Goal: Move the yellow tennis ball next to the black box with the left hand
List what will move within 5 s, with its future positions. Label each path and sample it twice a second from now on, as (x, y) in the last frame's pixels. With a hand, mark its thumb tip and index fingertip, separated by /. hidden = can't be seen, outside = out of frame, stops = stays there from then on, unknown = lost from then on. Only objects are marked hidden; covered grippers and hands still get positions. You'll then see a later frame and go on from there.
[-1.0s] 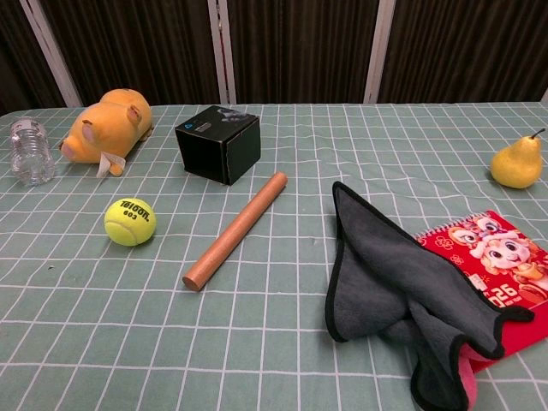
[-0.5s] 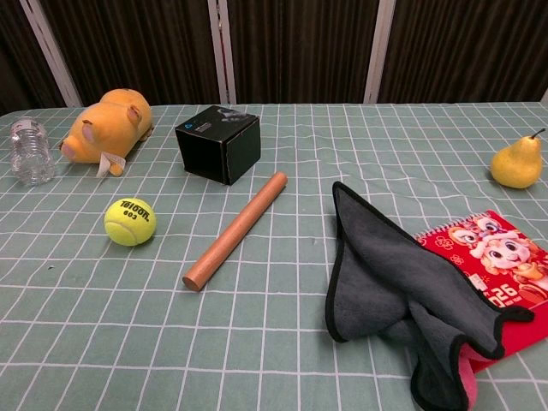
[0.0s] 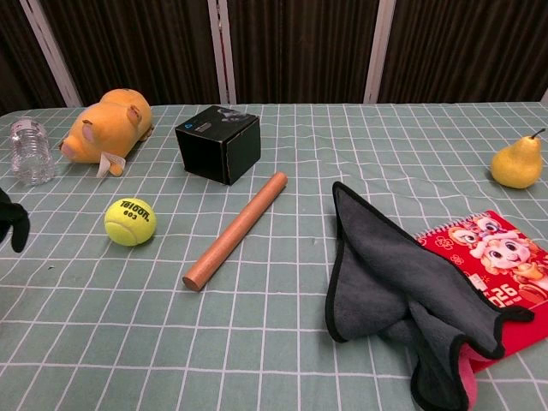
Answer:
yellow tennis ball: (130, 222) (130, 222) (130, 222) (131, 221) (144, 207) (149, 202) (156, 193) (168, 184) (179, 176) (192, 167) (207, 158)
left robot hand: (0, 289)/(18, 251) (46, 292)/(60, 259) (83, 276)/(91, 261) (101, 263)/(106, 259) (119, 249)/(125, 253) (124, 240)/(129, 245) (135, 231)/(142, 234) (147, 223)/(158, 223) (159, 211)/(170, 210) (171, 200)/(183, 200) (183, 193)/(197, 184)

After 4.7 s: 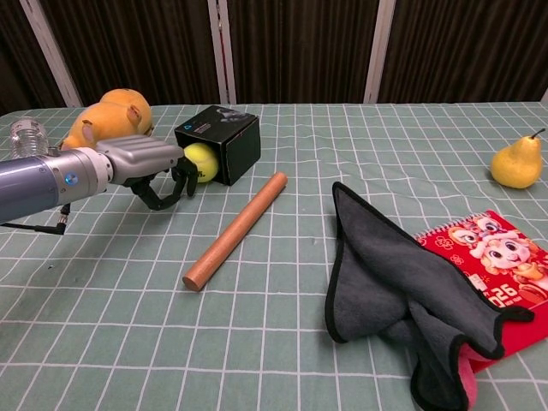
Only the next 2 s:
yellow tennis ball: (200, 163) (213, 154) (224, 148) stops
left robot hand: (179, 196)/(190, 195) (186, 190)/(202, 175) (185, 193)/(208, 166) (136, 215)/(172, 164) (48, 223)/(98, 117)

